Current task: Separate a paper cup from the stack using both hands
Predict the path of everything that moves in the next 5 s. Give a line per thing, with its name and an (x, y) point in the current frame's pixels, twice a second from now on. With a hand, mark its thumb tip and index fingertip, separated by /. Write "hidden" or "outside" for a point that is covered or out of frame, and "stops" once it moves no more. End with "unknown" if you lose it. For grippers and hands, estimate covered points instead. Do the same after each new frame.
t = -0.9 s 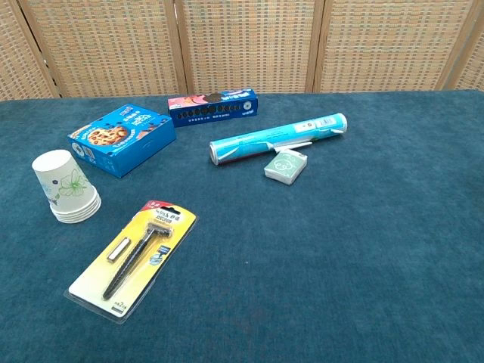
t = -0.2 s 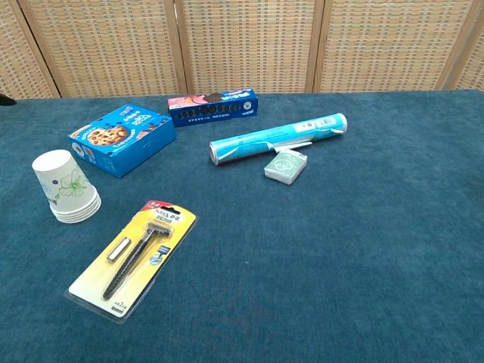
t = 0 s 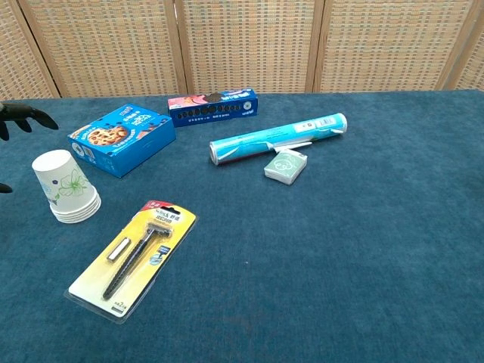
white floral paper cup: (65, 183) (67, 182) (60, 176) (68, 121) (152, 106) (237, 112) (276, 115) (284, 117) stops
stack of white floral paper cups: (67, 188) (70, 188) (63, 182) (79, 127) (167, 108) (253, 114) (291, 116) (299, 118) stops
left robot hand: (12, 190)/(58, 128) (54, 191)/(88, 150) (54, 190)/(73, 157) (64, 127)/(72, 101) (150, 100)/(149, 89) (237, 102)/(231, 93) (276, 105)/(267, 98) (285, 108)/(275, 101) (286, 111)/(276, 104) stops
right robot hand: outside outside outside outside outside (482, 95)/(436, 33) (413, 116)/(370, 66) (368, 122)/(333, 79) (337, 115)/(316, 87) (329, 111)/(320, 95) (327, 103)/(318, 98)

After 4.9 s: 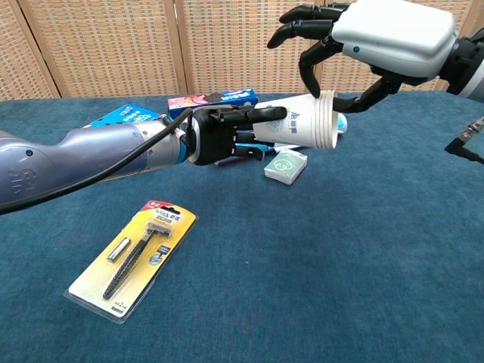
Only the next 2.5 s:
white floral paper cup: (287, 120) (285, 119) (266, 113) (204, 103) (109, 106) (55, 151)
stack of white floral paper cups: (302, 119) (305, 119) (334, 118) (397, 126) (439, 156) (421, 195)
left robot hand: (287, 113)/(277, 106) (285, 112)/(274, 105) (264, 106)/(255, 100) (199, 101)/(198, 88) (104, 116)/(118, 86) (51, 163)/(67, 135)
right robot hand: (327, 103)/(318, 98) (330, 103)/(321, 98) (360, 98)/(347, 92) (422, 100)/(404, 95) (452, 132)/(439, 136) (423, 177)/(399, 181)

